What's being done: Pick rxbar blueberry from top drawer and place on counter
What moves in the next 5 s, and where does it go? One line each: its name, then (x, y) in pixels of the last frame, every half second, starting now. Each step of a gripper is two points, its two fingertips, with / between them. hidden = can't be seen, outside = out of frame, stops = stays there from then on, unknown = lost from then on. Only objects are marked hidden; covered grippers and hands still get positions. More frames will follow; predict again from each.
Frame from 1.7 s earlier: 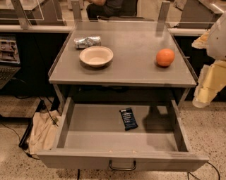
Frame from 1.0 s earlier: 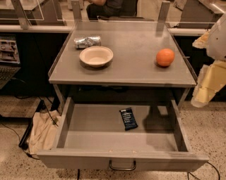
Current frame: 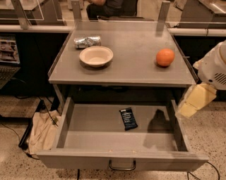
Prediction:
white robot gripper with yellow fingers: (179, 116)/(194, 66) (179, 120)/(188, 70) (173, 126)/(187, 79) (165, 133)/(183, 90) (155, 137)/(167, 99) (149, 140)/(162, 103) (139, 141)/(153, 107) (129, 140)/(145, 108) (126, 137)/(142, 106) (126, 136)/(141, 108) (125, 135)/(141, 111)

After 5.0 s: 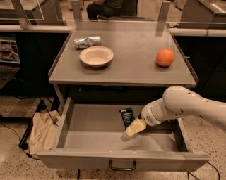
white robot gripper with yellow fingers: (125, 135)/(141, 111) (123, 138)/(138, 112) (120, 140)/(136, 113) (117, 140)/(134, 113) (117, 140)/(134, 114) (118, 140)/(134, 115) (119, 139)/(134, 115) (120, 136)/(134, 116) (121, 130)/(132, 118) (123, 125)/(131, 119) (123, 125)/(131, 119)

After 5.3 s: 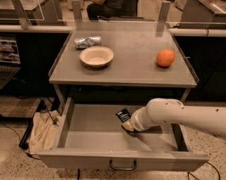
dark blue rxbar blueberry bar: (127, 120) (127, 121) (130, 119) (132, 114) (139, 112) (138, 109) (138, 102) (139, 86) (139, 70) (139, 60) (138, 60)
white robot gripper with yellow fingers: (123, 125)/(131, 119) (123, 126)/(131, 120) (127, 124)/(135, 117) (129, 120)/(136, 108) (138, 119)/(143, 104) (136, 116)/(141, 102) (136, 109)/(141, 95) (136, 92)/(142, 78) (137, 76)/(144, 64) (137, 65)/(145, 54) (136, 65)/(144, 55)

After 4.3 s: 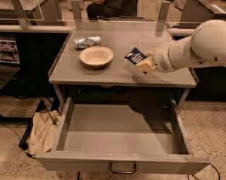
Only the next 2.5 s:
dark blue rxbar blueberry bar: (139, 60) (139, 60) (138, 60) (135, 62) (135, 66) (136, 69)
white robot gripper with yellow fingers: (137, 65)/(145, 54) (136, 65)/(144, 55) (135, 65)/(144, 55) (133, 66)/(143, 55) (129, 72)/(145, 54) (126, 76)/(147, 52)

